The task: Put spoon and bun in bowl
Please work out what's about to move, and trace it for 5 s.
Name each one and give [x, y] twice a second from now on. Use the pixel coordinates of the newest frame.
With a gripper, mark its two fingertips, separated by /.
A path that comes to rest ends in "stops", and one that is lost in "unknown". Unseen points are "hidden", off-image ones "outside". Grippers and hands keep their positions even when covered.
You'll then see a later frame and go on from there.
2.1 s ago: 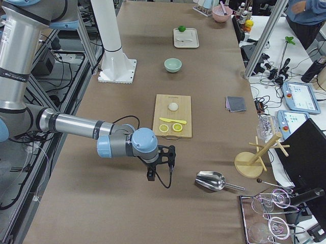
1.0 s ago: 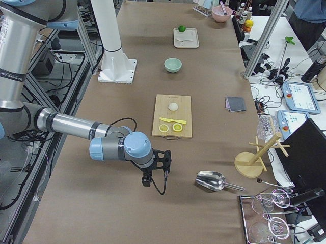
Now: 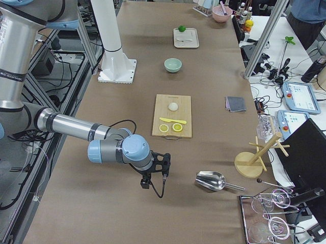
white spoon: [184, 40] [184, 40] [184, 40] [184, 40] [184, 40] [184, 40] [183, 41] [181, 45] [178, 50] [176, 55] [177, 65]
left gripper: [146, 188]/[146, 182] [149, 181]/[149, 175] [152, 173]/[153, 168] [163, 150]/[164, 145] [172, 135]/[172, 130] [178, 125]/[178, 121] [182, 117]/[182, 112] [180, 114]/[180, 109] [177, 110]/[177, 106] [175, 108]/[175, 103] [174, 108]/[174, 104]
right gripper: outside outside outside [183, 14]/[183, 12] [184, 22]/[184, 20] [185, 34]/[185, 32] [186, 44]/[186, 42] [184, 48]/[184, 46] [182, 53]/[182, 50] [180, 57]/[180, 55] [181, 63]/[181, 62]

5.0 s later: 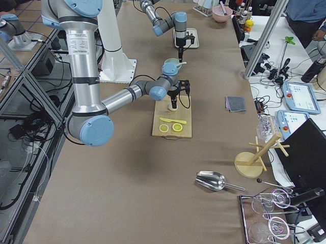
white bun: [173, 106] [173, 106] [174, 101] [176, 84] [173, 67] hidden hidden hidden hidden [171, 67] [171, 67]
left gripper: [174, 108]/[174, 104] [173, 109]/[173, 104] [174, 103]/[174, 98] [175, 85]/[176, 81] [174, 66]/[172, 64] [177, 68]/[174, 66] [184, 85]/[182, 82] [189, 108]/[188, 105] [194, 142]/[192, 139] [192, 164]/[190, 160] [183, 170]/[182, 166]
right gripper: [181, 64]/[181, 62] [181, 60]/[181, 58] [183, 54]/[183, 52] [186, 44]/[186, 41] [187, 34]/[187, 32] [188, 27]/[188, 25] [189, 22]/[189, 20] [189, 19]/[189, 17] outside outside outside

